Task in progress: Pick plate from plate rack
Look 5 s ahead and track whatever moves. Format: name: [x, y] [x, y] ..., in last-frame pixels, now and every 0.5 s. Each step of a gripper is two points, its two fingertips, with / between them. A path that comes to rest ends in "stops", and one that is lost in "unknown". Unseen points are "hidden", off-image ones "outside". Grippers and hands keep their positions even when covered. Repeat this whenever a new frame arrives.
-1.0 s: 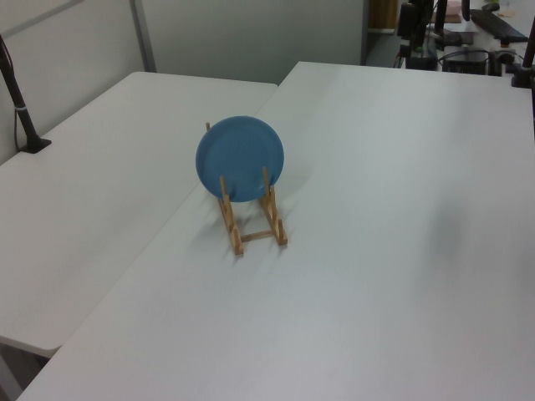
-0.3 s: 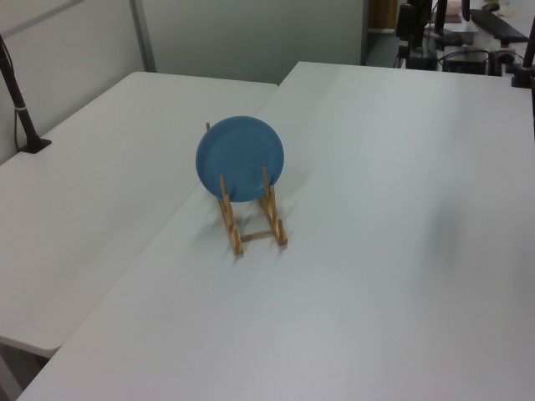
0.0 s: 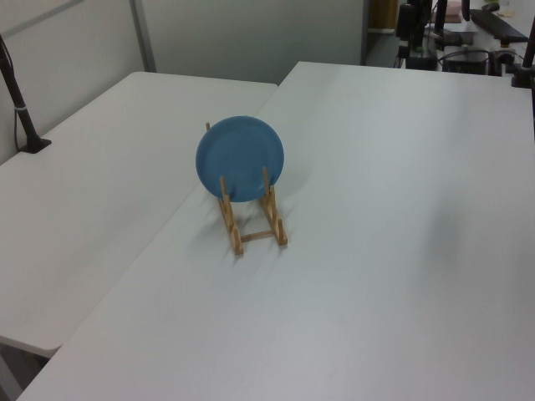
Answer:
blue plate: [240, 159] [240, 159] [240, 159] [240, 159] [240, 159] [240, 159] [240, 159] [240, 159] [239, 157] [227, 149] [242, 113]
wooden plate rack: [244, 191] [244, 191] [244, 191] [244, 191] [244, 191] [244, 191] [244, 191] [244, 191] [244, 191] [232, 196] [233, 198]
gripper: [416, 46]/[403, 58] [416, 46]/[403, 58] [416, 45]/[403, 58] [412, 46]/[407, 59] [378, 47]/[377, 61] [311, 59]/[301, 76] [277, 98]/[263, 120] [269, 110]/[257, 130] [259, 120]/[255, 125] [256, 119]/[254, 121] [269, 82]/[268, 83]

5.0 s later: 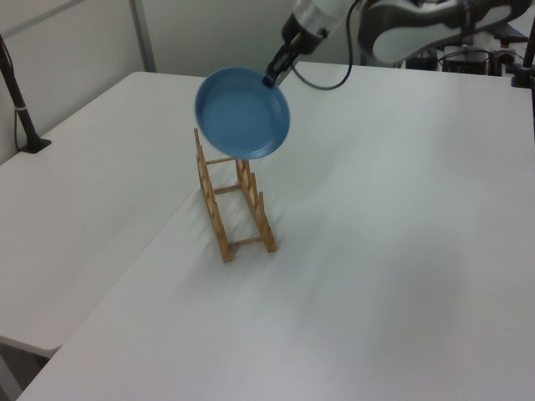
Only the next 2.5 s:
blue plate: [242, 113] [329, 95] [400, 107] [397, 161] [399, 171] [400, 173]
gripper: [269, 82]/[268, 83] [342, 62]/[341, 63] [396, 87]/[396, 88] [394, 139]/[394, 139] [397, 150]/[397, 151] [391, 128]/[391, 136]

